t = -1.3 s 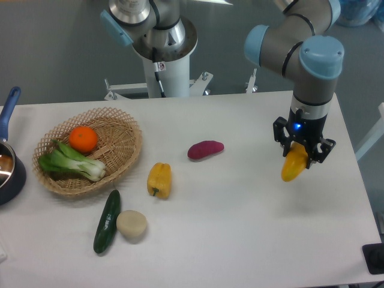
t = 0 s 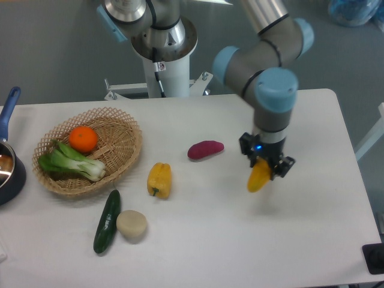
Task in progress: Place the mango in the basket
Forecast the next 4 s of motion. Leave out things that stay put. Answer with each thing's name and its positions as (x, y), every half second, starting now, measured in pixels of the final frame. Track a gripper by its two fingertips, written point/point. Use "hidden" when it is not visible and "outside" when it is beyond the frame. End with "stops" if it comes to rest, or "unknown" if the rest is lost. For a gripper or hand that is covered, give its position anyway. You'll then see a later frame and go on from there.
yellow mango: (260, 173) (206, 171) (158, 154) (118, 135) (107, 127) (106, 137) (106, 142) stops
gripper: (277, 174)/(260, 165) (220, 180)/(206, 170) (156, 167)/(143, 156) (127, 141)/(116, 130) (112, 136)/(103, 124) (113, 138)/(99, 118) (138, 132)/(118, 117) (208, 138)/(178, 129) (286, 163)/(252, 154)

